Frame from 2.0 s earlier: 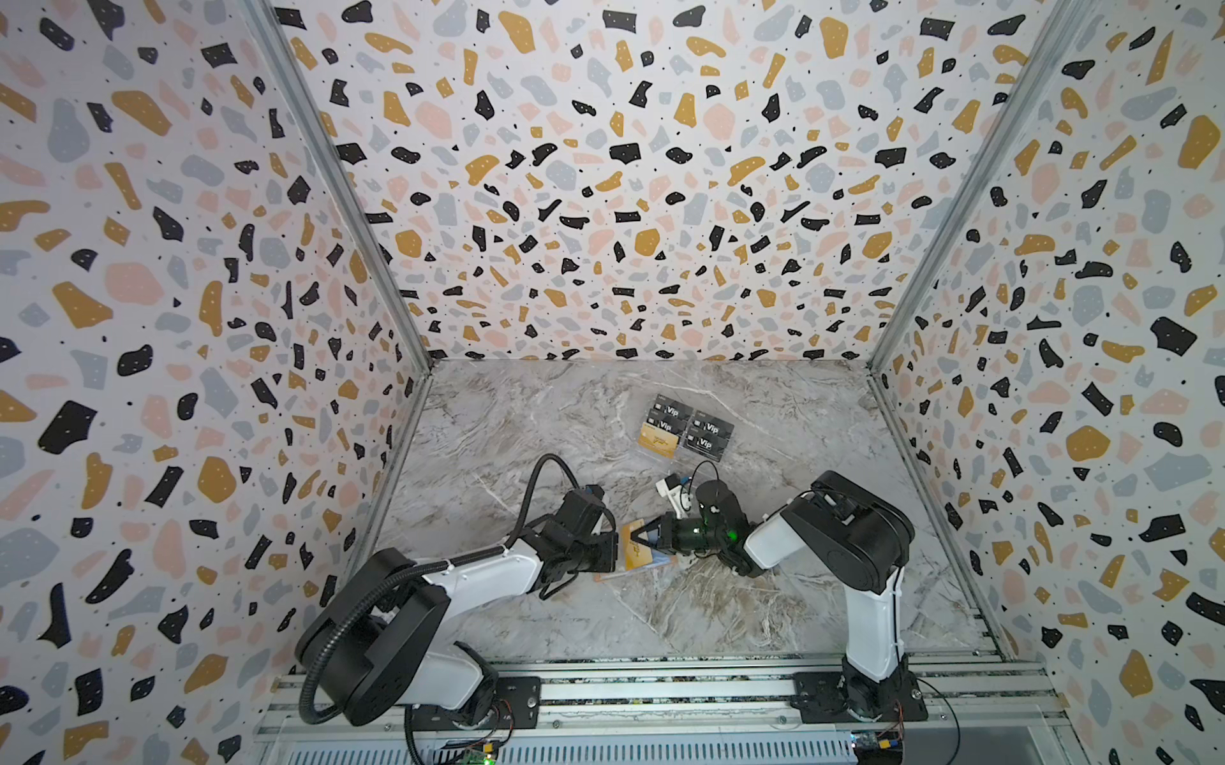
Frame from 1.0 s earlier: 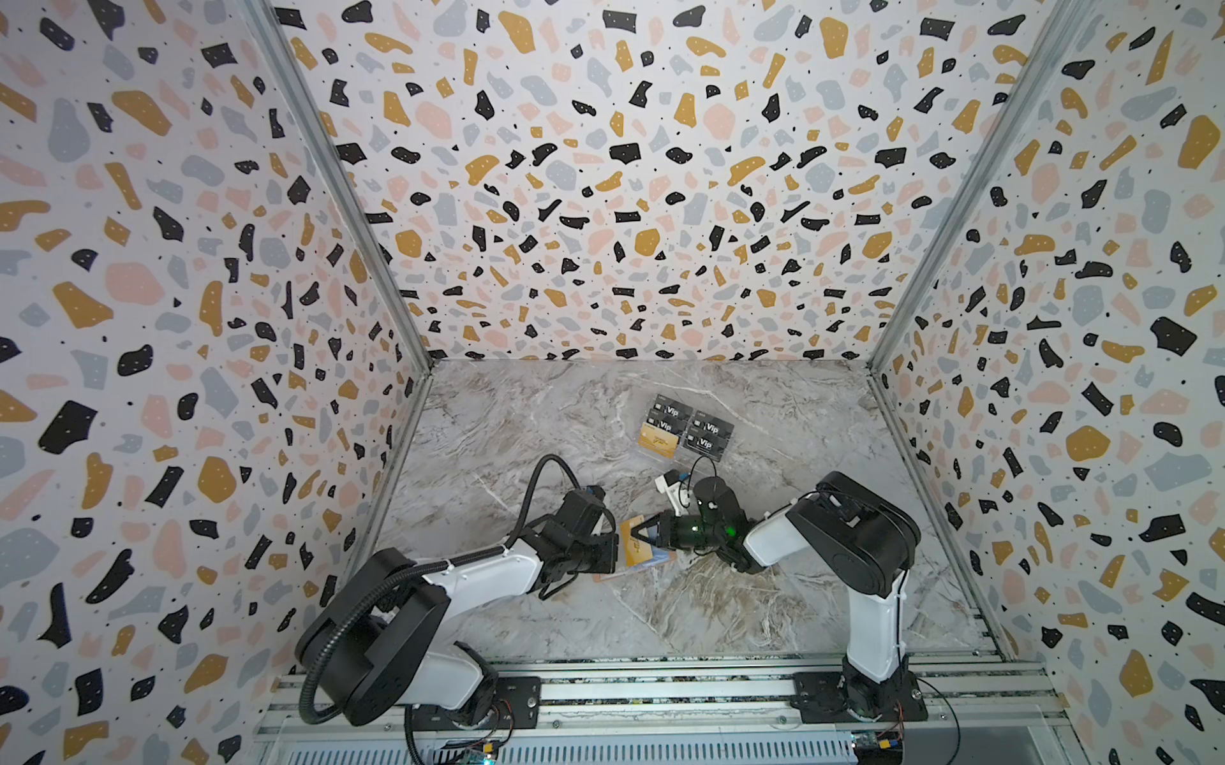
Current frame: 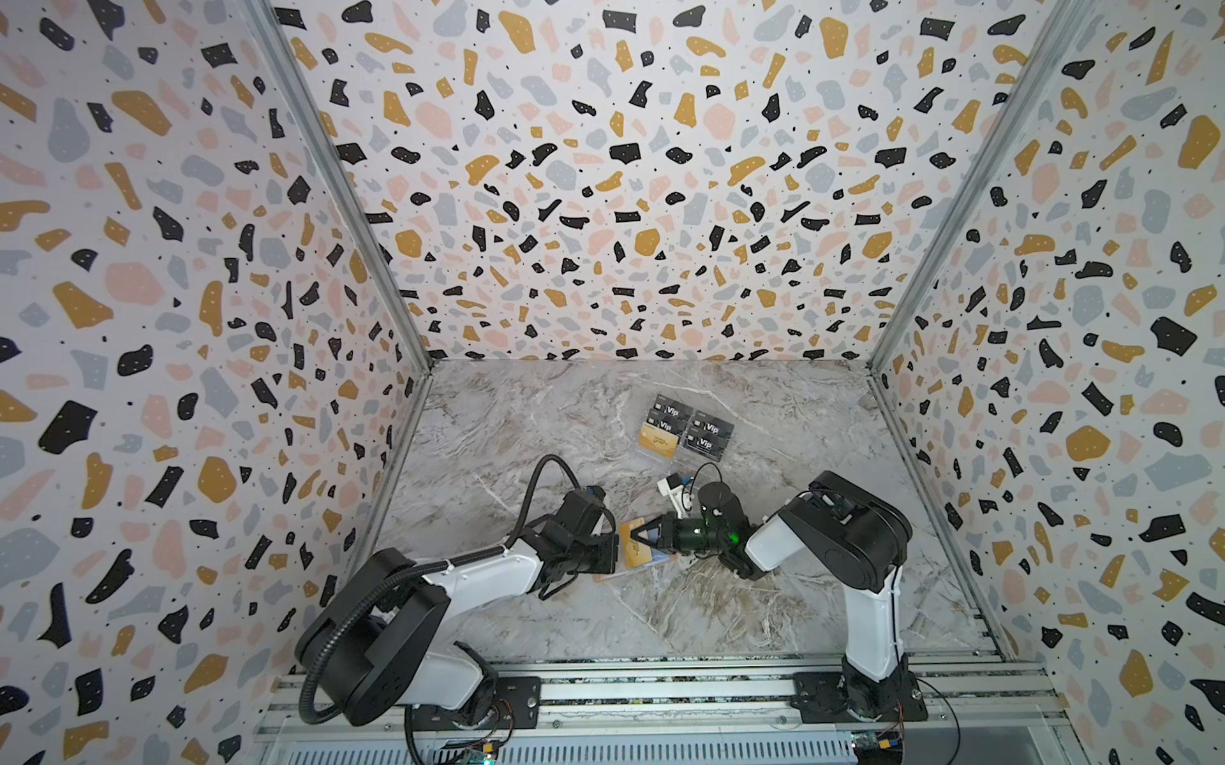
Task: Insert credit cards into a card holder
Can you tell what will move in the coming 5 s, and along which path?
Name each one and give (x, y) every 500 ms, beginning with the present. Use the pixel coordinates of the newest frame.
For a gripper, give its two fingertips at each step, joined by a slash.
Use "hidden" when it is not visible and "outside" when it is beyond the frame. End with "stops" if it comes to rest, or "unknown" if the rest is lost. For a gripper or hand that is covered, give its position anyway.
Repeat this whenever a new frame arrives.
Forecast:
robot's left gripper: (614, 554)/(615, 554) (614, 554)/(615, 554) (614, 554)/(614, 554) (612, 549)/(613, 549) (608, 547)/(609, 547) (610, 542)/(610, 542) (609, 543)/(610, 543) (610, 552)/(611, 552) (610, 552)/(610, 552) (604, 558)/(604, 558) (589, 525)/(597, 524)
robot's right gripper: (632, 535)/(632, 535) (630, 538)/(630, 538) (625, 535)/(631, 537) (625, 533)/(643, 532) (635, 532)/(656, 531) (647, 530)/(669, 529) (644, 541)/(667, 540) (636, 544)/(658, 545) (624, 548)/(647, 549) (623, 550)/(645, 550) (645, 522)/(661, 521)

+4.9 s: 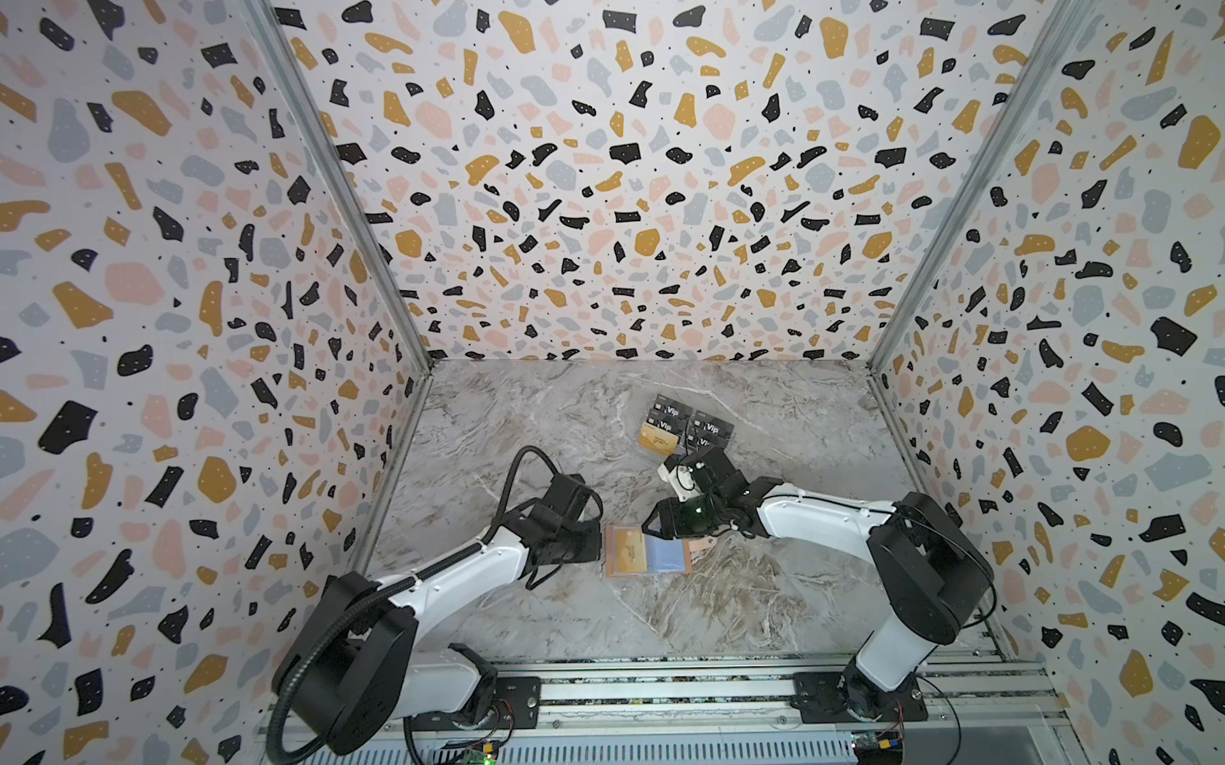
robot's left gripper: (590, 544)/(595, 544) (608, 518)/(616, 518) (646, 533)/(653, 533) (654, 539)/(662, 538) (654, 543)/(664, 541) (660, 545)/(670, 542) (665, 548)/(673, 545) (669, 549)/(670, 549) (664, 548)/(664, 548) (661, 547)/(663, 547) (620, 531)/(640, 527)
robot's right gripper: (642, 529)/(660, 529) (653, 527)/(662, 525) (658, 542)/(663, 541) (665, 544)/(669, 543) (668, 544)/(671, 544) (668, 545)/(671, 545) (670, 545)/(672, 545) (679, 535)/(682, 536) (685, 533)/(688, 533) (673, 550)/(675, 550) (654, 548)/(657, 548)

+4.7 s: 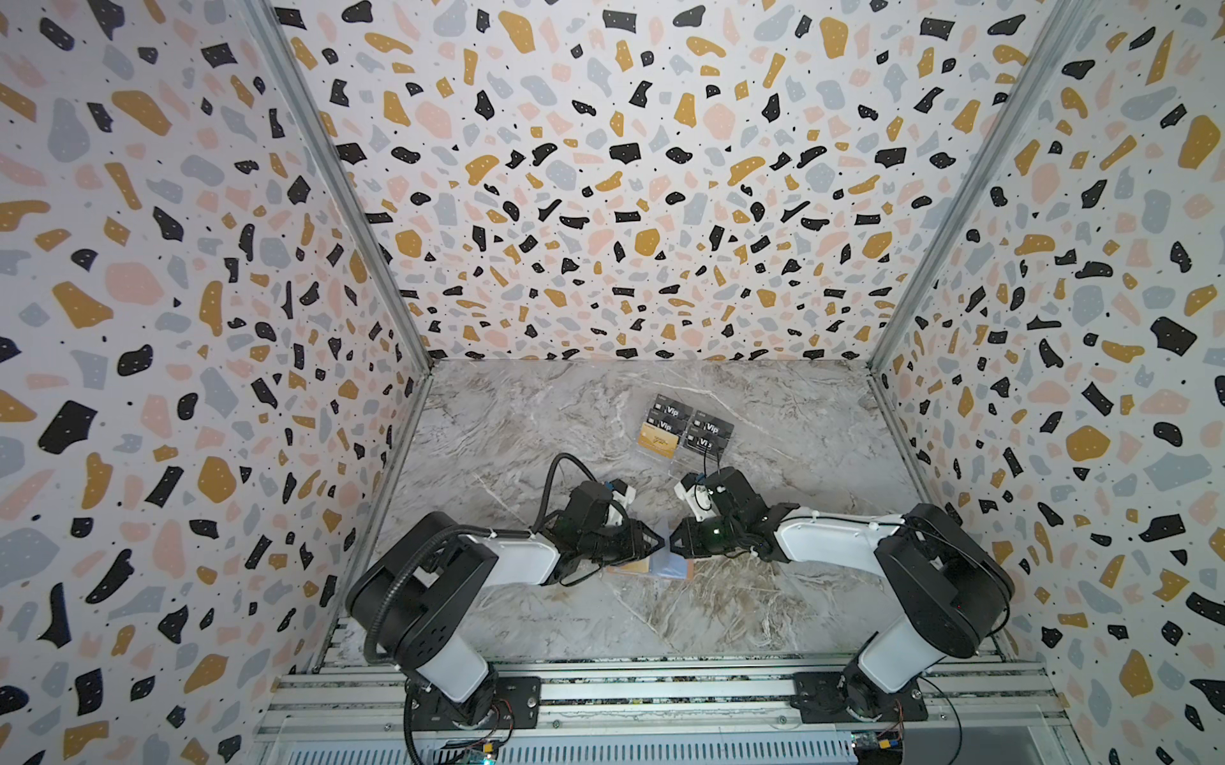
robot's left gripper: (651, 547)/(663, 543) (594, 528)/(616, 522) (598, 538)/(615, 534) (613, 550)/(624, 547) (602, 548)/(615, 544) (592, 538)/(606, 535) stops
robot's right gripper: (665, 546)/(668, 546) (648, 554)/(650, 554) (643, 552)/(649, 552) (642, 553)/(648, 553) (651, 494)/(662, 492) (650, 422)/(659, 418) (651, 432)/(660, 428) (651, 435)/(656, 432) stops

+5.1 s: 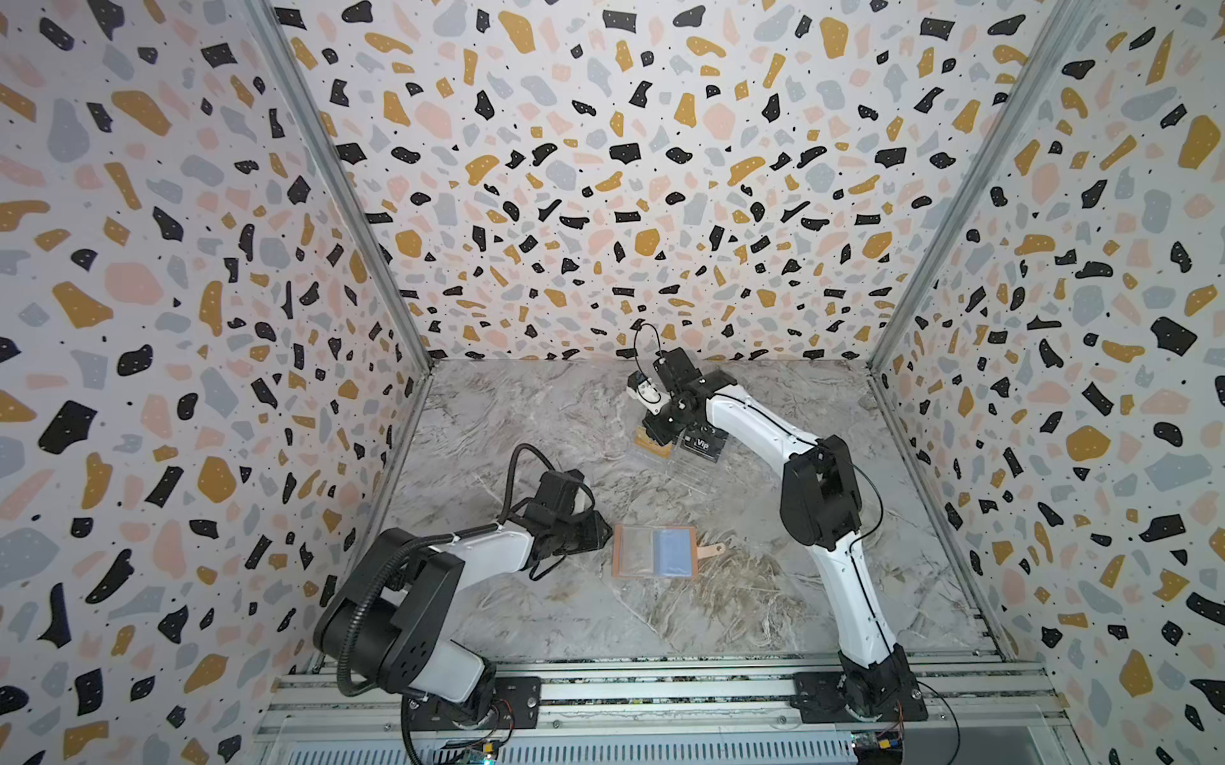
gold credit card: (653, 442) (653, 442) (653, 440) (651, 436) (663, 459) (666, 543) (666, 546) stops
robot's left gripper: (597, 536)/(611, 534) (597, 537)/(610, 535) (595, 539)/(609, 537) (591, 545)/(605, 542) (588, 531)/(602, 528) (614, 532)/(621, 531) (629, 542)/(629, 542) stops
robot's right gripper: (647, 434)/(650, 431) (647, 435)/(649, 433) (649, 432)/(649, 432) (645, 427)/(645, 427) (667, 446)/(667, 446) (675, 534)/(675, 534) (673, 532)/(673, 532) (676, 542)/(676, 542) stops

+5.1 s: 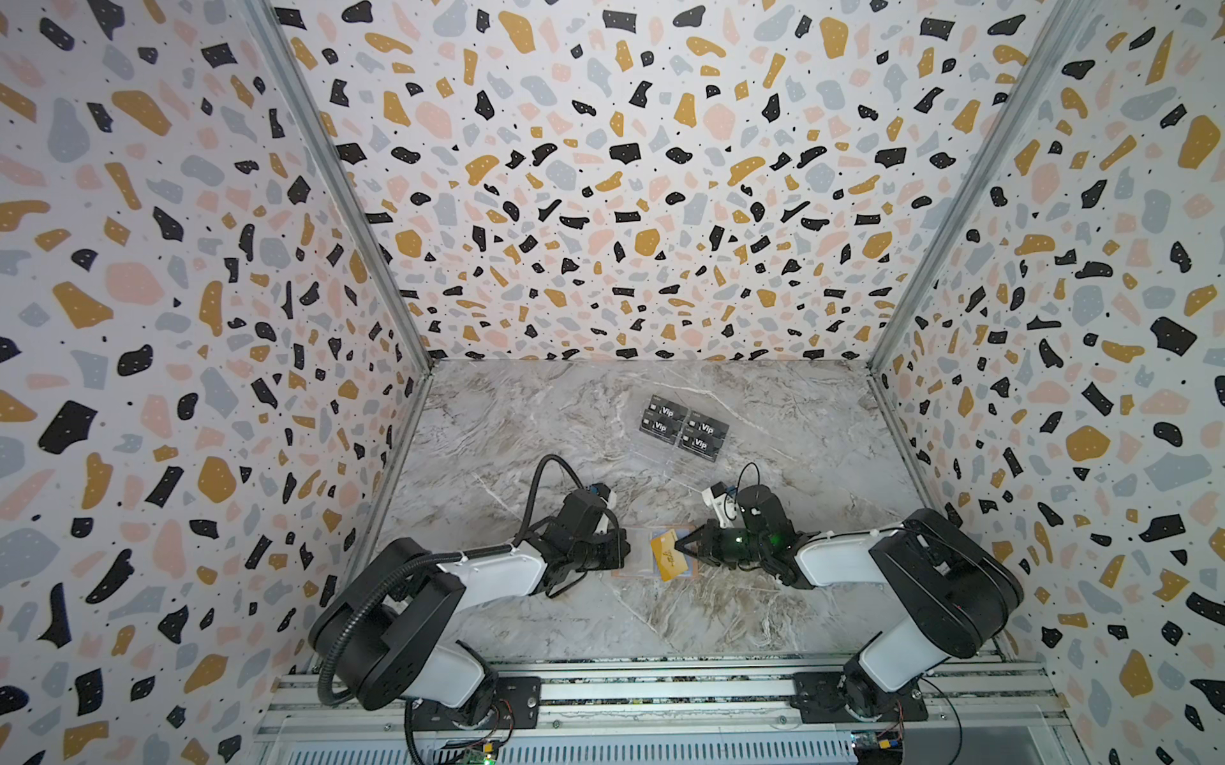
robot's right gripper: (677, 546)/(677, 546) (674, 542)/(674, 542) (670, 541)/(670, 541) (672, 540)/(672, 540) (675, 545)/(675, 545) (675, 547)/(675, 547) (671, 544)/(671, 544) (668, 542)/(668, 542) (663, 535)/(663, 535) stops

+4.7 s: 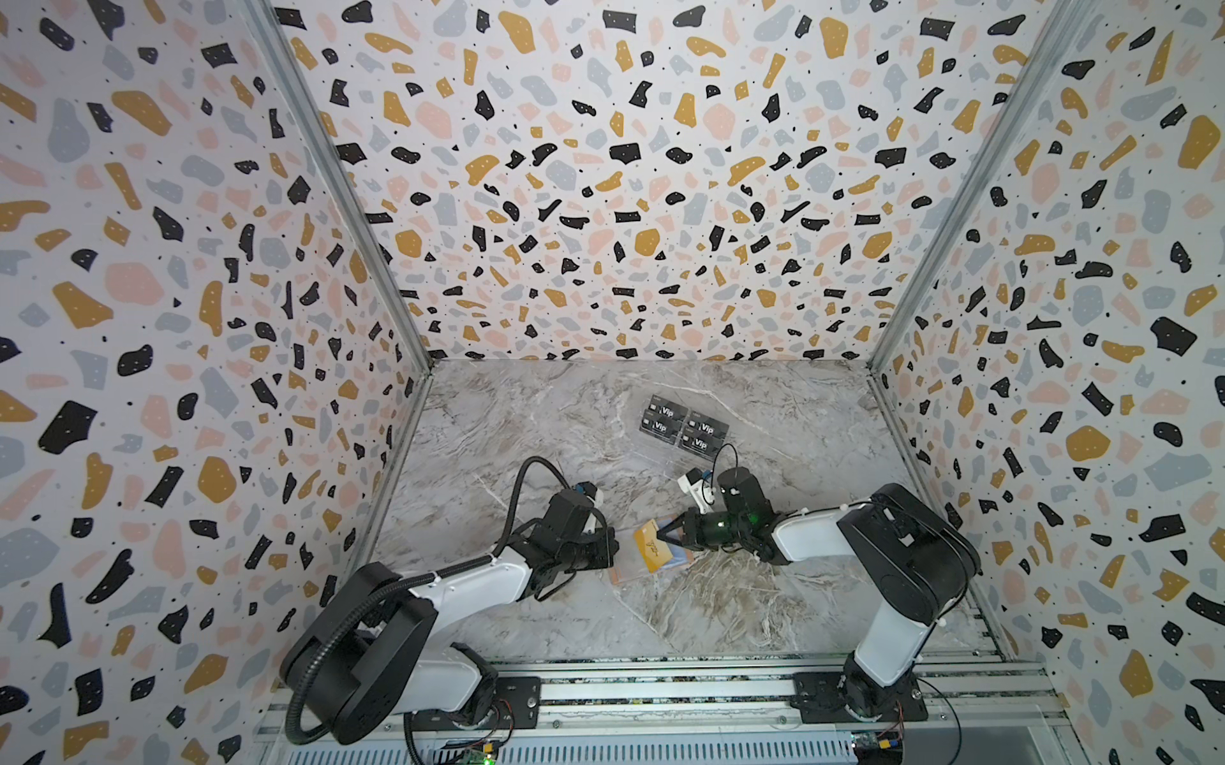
robot's right gripper: (658, 536)/(658, 536) (655, 531)/(655, 531) (657, 531)/(657, 531) (657, 531)/(657, 531) (658, 533)/(658, 533) (660, 532)/(660, 532) (659, 531)/(659, 531) (658, 529)/(658, 529) (653, 538)/(657, 540) (641, 538)/(654, 537) (633, 546)/(648, 544)

